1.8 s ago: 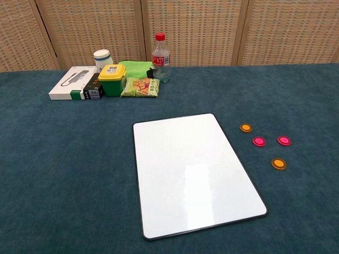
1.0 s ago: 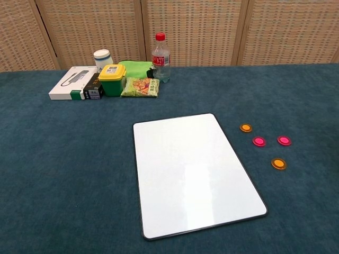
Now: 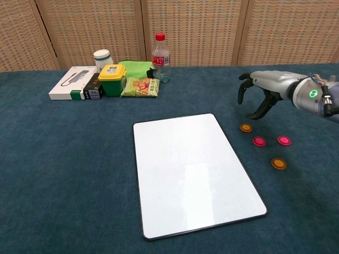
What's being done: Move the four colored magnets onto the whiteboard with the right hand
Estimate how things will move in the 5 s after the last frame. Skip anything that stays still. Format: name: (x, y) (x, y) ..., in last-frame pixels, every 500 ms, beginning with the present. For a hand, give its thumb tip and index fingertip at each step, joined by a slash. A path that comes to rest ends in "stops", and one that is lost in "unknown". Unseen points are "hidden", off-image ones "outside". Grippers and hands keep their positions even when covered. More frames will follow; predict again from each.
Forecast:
orange round magnet: (246, 128) (246, 128) (246, 128) (247, 129) (243, 124) (212, 119) (191, 135) (188, 140) stops
right robot hand: (247, 116)/(239, 103) (247, 128)/(239, 114) (248, 132)/(241, 120) (246, 135)/(242, 125) (243, 129)/(239, 119) (210, 125)/(206, 114) (194, 135)/(180, 100) (229, 140)/(216, 112) (256, 143)/(248, 126) (257, 146)/(250, 132) (258, 148)/(252, 134)

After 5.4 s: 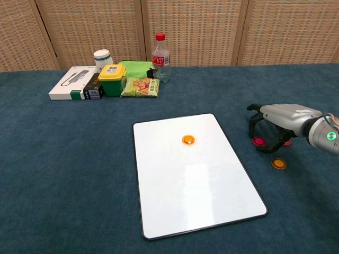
pink round magnet: (259, 141) (259, 141) (236, 130) (205, 139) (188, 154) (181, 165) stops
right robot hand: (257, 148)/(252, 137) (257, 148)/(254, 137) (235, 137)/(231, 126) (203, 146)/(199, 135) (205, 148)/(198, 132) (228, 136)/(217, 112) (286, 141)/(278, 124) (289, 143)/(281, 131) (287, 146)/(280, 134) (286, 148)/(280, 136) (284, 146)/(278, 135)

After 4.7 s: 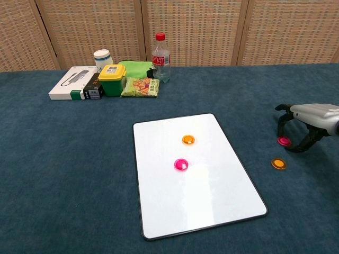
pink round magnet: (284, 141) (279, 138) (260, 143) (233, 156) (223, 160) stops
orange round magnet: (279, 164) (279, 164) (279, 164) (279, 164) (279, 164) (279, 164) (279, 164) (279, 164) (279, 164) (278, 165) (266, 153)
right robot hand: (286, 148)/(280, 137) (282, 145)/(276, 133) (263, 150)/(257, 138) (237, 163)/(230, 150) (227, 161)/(215, 140) (250, 150)/(236, 127) (284, 168)/(272, 150) (283, 172)/(272, 155) (282, 171)/(272, 155) (281, 172)/(274, 158) (269, 161)/(264, 147)

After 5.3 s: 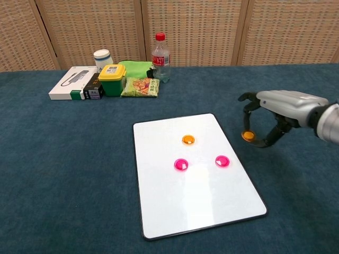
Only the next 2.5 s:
orange round magnet: (248, 135) (185, 131) (161, 139) (156, 140) (160, 143) (160, 143)
right robot hand: (252, 142)/(247, 130) (188, 138)/(184, 126) (163, 146)/(161, 134) (159, 147)/(156, 134) (164, 145)/(160, 132) (168, 137)/(164, 124)

